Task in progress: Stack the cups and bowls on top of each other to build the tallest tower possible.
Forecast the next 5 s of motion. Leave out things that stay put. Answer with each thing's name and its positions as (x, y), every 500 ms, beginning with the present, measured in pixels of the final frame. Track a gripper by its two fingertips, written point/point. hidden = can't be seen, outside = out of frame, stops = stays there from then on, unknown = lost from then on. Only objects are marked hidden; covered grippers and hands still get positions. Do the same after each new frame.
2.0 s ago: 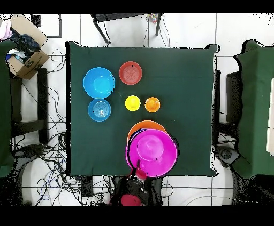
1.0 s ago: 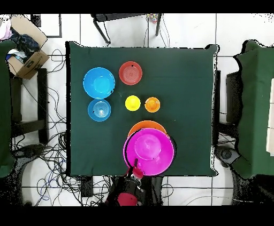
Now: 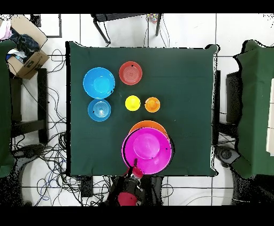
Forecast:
large magenta bowl: (147, 151) (146, 151) (145, 151) (146, 150) (147, 150) (148, 150) (146, 149) (137, 142) (134, 139) (136, 137) (135, 137)
gripper: (135, 161)/(135, 161) (135, 161)/(135, 161) (135, 161)/(135, 161) (136, 161)/(136, 161) (136, 160)/(136, 160) (137, 160)/(137, 160) (135, 161)/(138, 159) (133, 160)/(140, 157) (133, 157)/(140, 154) stops

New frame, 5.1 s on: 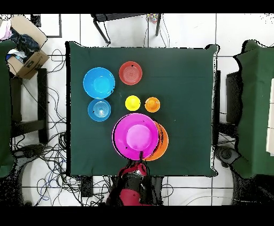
large magenta bowl: (135, 136) (137, 137) (142, 141) (143, 143) (146, 145) (148, 146) (148, 145) (149, 144) stops
gripper: (133, 155)/(140, 153) (137, 155)/(144, 152) (140, 156)/(147, 153) (142, 158)/(148, 155) (143, 160)/(150, 157) (144, 160)/(151, 157) (145, 159)/(152, 156) stops

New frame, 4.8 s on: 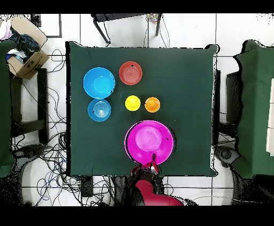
large magenta bowl: (149, 143) (148, 140) (147, 138) (146, 138) (147, 140) (152, 142) (155, 145) (155, 146) (155, 149) (153, 146) (154, 144)
gripper: (145, 158)/(152, 155) (145, 157)/(152, 154) (147, 155)/(154, 152) (146, 154)/(154, 151) (145, 155)/(153, 153) (146, 158)/(154, 155) (146, 160)/(154, 157) (145, 160)/(153, 157) (144, 163)/(152, 159) (141, 162)/(148, 158) (139, 160)/(146, 155)

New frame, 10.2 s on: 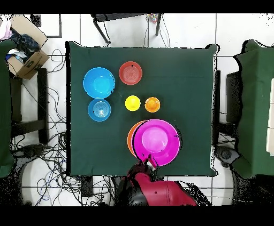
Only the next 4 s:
large magenta bowl: (156, 143) (156, 142) (157, 142) (157, 141) (159, 139) (160, 137) (161, 137) (161, 140) (156, 139)

